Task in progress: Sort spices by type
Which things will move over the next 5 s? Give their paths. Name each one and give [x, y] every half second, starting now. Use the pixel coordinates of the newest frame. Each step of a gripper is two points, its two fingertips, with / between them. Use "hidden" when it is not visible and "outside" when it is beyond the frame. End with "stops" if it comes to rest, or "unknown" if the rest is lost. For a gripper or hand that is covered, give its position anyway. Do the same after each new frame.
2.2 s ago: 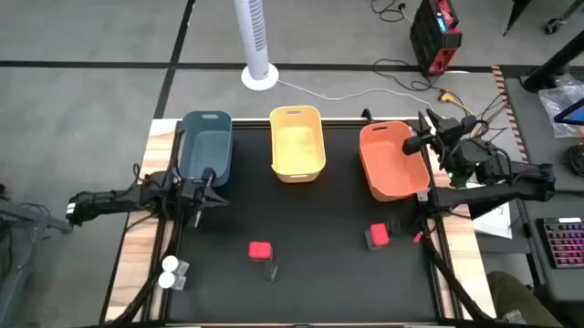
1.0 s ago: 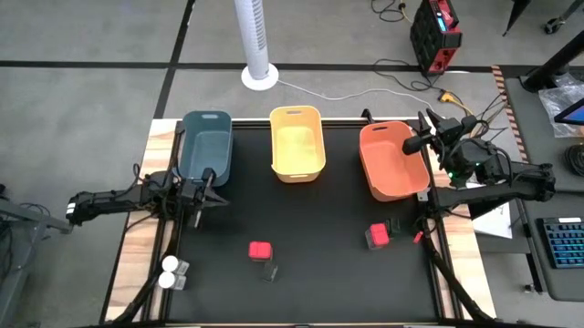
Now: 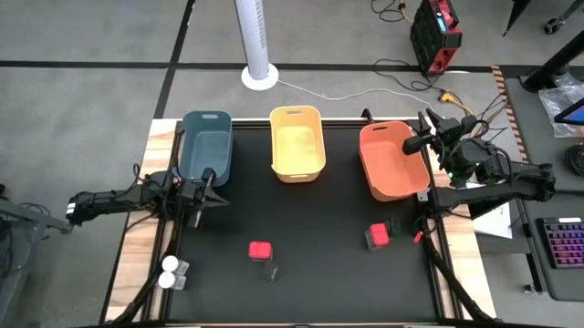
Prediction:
left gripper: [230, 203]/[230, 201] [230, 203]/[230, 201] [230, 203]/[230, 201] [230, 203]/[230, 201] [230, 203]/[230, 201] [228, 202]/[228, 200] [217, 197]/[217, 195] [201, 190]/[201, 188] [211, 182]/[211, 179] [251, 178]/[251, 176] [266, 181]/[266, 179]
right gripper: [419, 112]/[427, 109] [419, 112]/[427, 109] [422, 106]/[430, 104] [403, 121]/[411, 119] [381, 146]/[387, 143] [379, 143]/[384, 138] [372, 143]/[377, 137] [357, 155]/[363, 148] [347, 167]/[351, 158] [349, 184]/[353, 172] [359, 206]/[363, 190]

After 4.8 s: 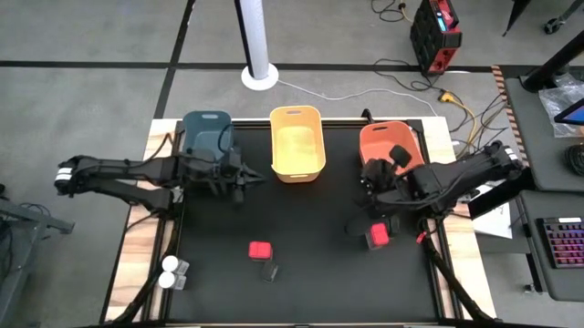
left gripper: [266, 180]/[266, 179] [267, 181]/[267, 179] [275, 188]/[275, 186] [285, 186]/[285, 184] [291, 188]/[291, 186] [291, 189]/[291, 187] [273, 195]/[273, 193] [255, 194]/[255, 192] stops
right gripper: [356, 200]/[360, 186] [364, 214]/[367, 197] [361, 217]/[365, 199] [360, 217]/[365, 199] [361, 223]/[366, 204] [363, 233]/[368, 212] [361, 239]/[365, 218] [360, 244]/[362, 222] [360, 247]/[361, 225] [360, 250]/[360, 228] [358, 250]/[357, 228]

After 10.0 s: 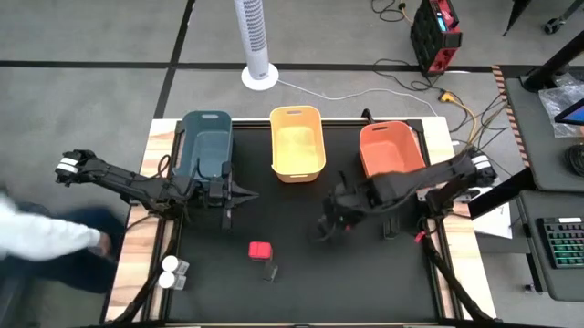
red-capped spice jar: [347, 223] [316, 169] [307, 148] [300, 150] [297, 152] [298, 153] stops
left gripper: [259, 196]/[259, 194] [258, 196]/[258, 194] [254, 195]/[254, 193] [246, 193]/[246, 192] [232, 185]/[232, 183] [215, 170]/[215, 169] [209, 164]/[209, 162] stops
right gripper: [340, 233]/[339, 218] [309, 178]/[312, 164] [300, 156]/[306, 143] [294, 158]/[300, 144] [292, 160]/[298, 146] [294, 162]/[299, 148] [294, 163]/[299, 149] [294, 165]/[299, 151] [293, 166]/[299, 151] [292, 165]/[298, 149] [290, 163]/[297, 144]

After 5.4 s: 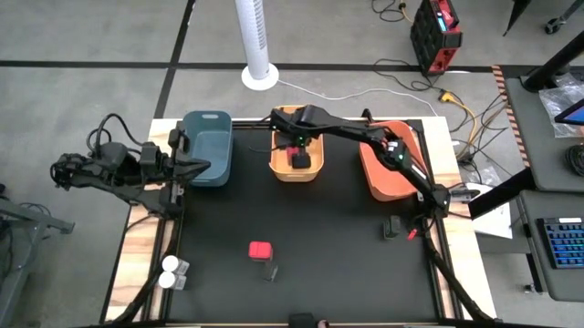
left gripper: [211, 165]/[211, 163] [232, 177]/[232, 175] [253, 188]/[253, 185] [266, 210]/[266, 207] [261, 239]/[263, 235] [250, 267]/[255, 261] [249, 269]/[255, 261] [229, 269]/[240, 257] [207, 278]/[224, 265] [195, 282]/[216, 271] [186, 281]/[208, 272]
right gripper: [288, 162]/[296, 140] [299, 156]/[307, 135] [321, 185]/[325, 163] [336, 226]/[337, 202] [338, 245]/[339, 222] [339, 253]/[339, 231] [339, 253]/[339, 231] [336, 236]/[339, 216] [331, 226]/[338, 208] [330, 223]/[337, 205] [329, 208]/[338, 191]

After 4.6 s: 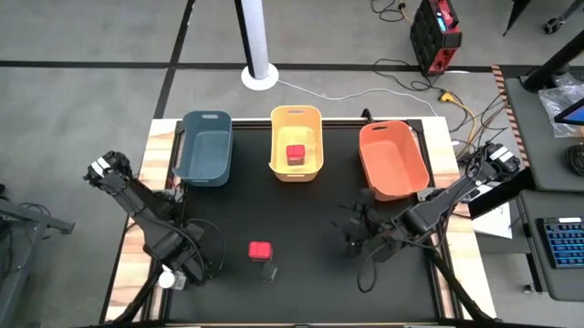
left gripper: [193, 282]/[214, 272] [183, 280]/[206, 271] [174, 277]/[199, 269] [174, 280]/[199, 272] [176, 284]/[201, 274] [176, 284]/[201, 275] [176, 285]/[201, 276] [175, 286]/[200, 277] [172, 288]/[197, 280] [175, 289]/[199, 280] [177, 290]/[201, 281]
right gripper: [329, 222]/[337, 205] [329, 207]/[338, 190] stops

